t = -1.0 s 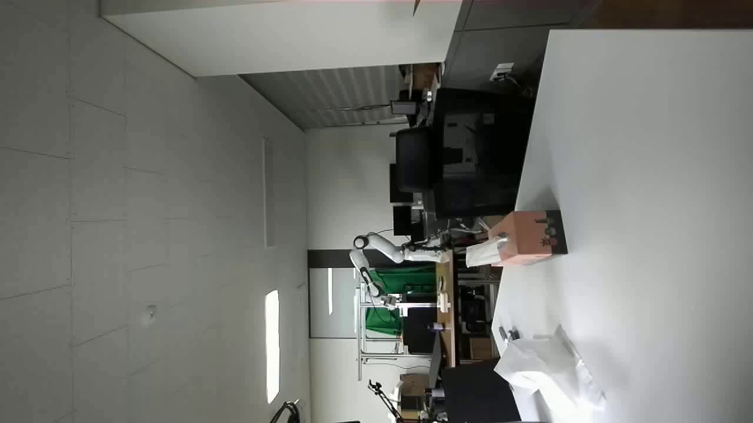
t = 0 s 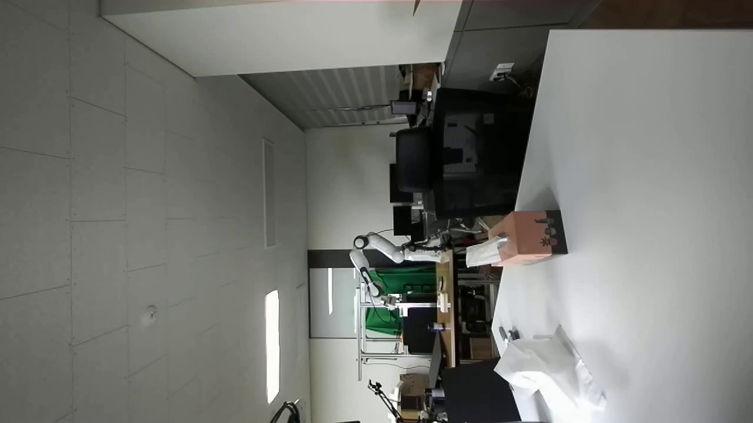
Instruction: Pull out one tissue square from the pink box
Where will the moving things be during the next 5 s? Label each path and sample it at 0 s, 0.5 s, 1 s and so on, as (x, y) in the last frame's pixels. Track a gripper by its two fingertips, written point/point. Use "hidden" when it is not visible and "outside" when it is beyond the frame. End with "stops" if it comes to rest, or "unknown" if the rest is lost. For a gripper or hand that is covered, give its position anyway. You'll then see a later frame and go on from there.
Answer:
white tissue: (486, 251) (486, 251) (486, 251) (486, 251) (486, 251) (486, 251) (486, 251) (486, 251) (486, 251) (481, 252) (467, 259)
black robot gripper: outside (389, 418)/(381, 422) (408, 350)/(400, 362) (430, 326)/(422, 338) (432, 324)/(424, 336) (436, 318)/(427, 332) (446, 296)/(438, 313) (458, 269)/(451, 287) (469, 256)/(465, 268) (465, 260)/(464, 264) (440, 267)/(439, 272)

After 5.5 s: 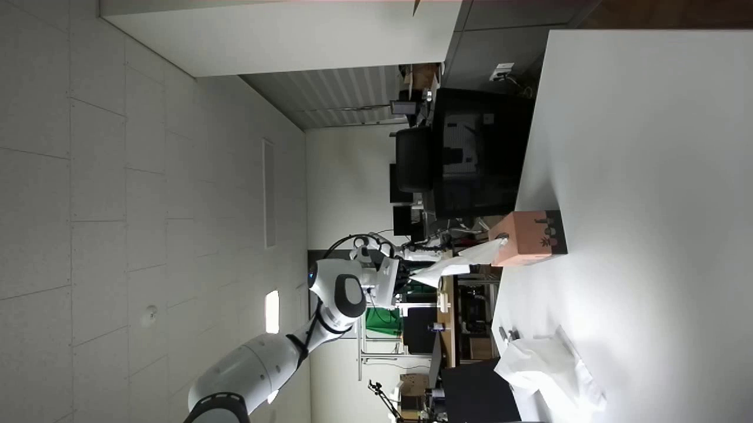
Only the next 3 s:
white tissue: (452, 266) (443, 312) (473, 342) (507, 366) (519, 371) (526, 371) (532, 371)
black robot gripper: (414, 275)/(413, 280) (403, 307)/(401, 312) (432, 327)/(429, 332) (476, 347)/(473, 351) (494, 345)/(488, 355) (504, 338)/(497, 354) (515, 330)/(506, 354)

